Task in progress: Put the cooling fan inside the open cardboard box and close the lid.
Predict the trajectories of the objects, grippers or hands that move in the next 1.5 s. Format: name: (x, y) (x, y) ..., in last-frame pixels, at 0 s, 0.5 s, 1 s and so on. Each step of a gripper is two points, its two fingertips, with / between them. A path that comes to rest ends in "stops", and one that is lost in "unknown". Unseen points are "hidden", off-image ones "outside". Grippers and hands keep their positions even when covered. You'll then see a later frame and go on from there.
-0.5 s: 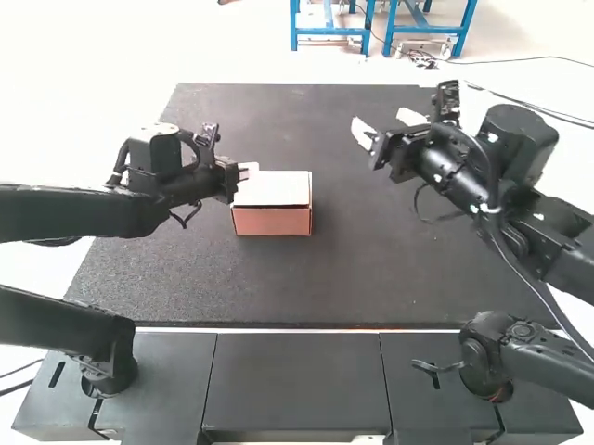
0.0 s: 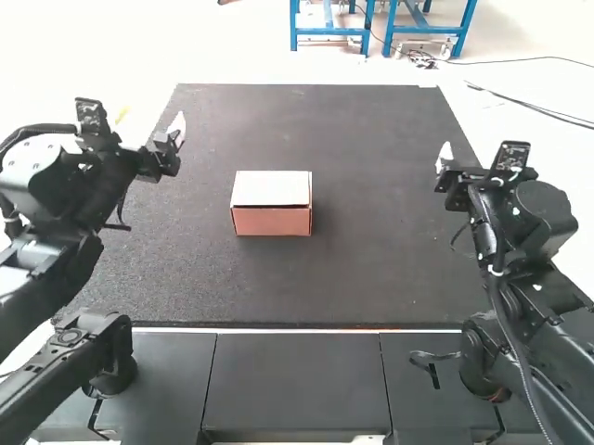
robot's left gripper: (127, 116)/(177, 121) (69, 135)/(132, 139) (89, 142)/(152, 158) (121, 171)/(172, 180)
robot's right gripper: (447, 150)/(500, 152) (501, 153)/(561, 164) (483, 156)/(535, 165) (449, 189)/(494, 193)

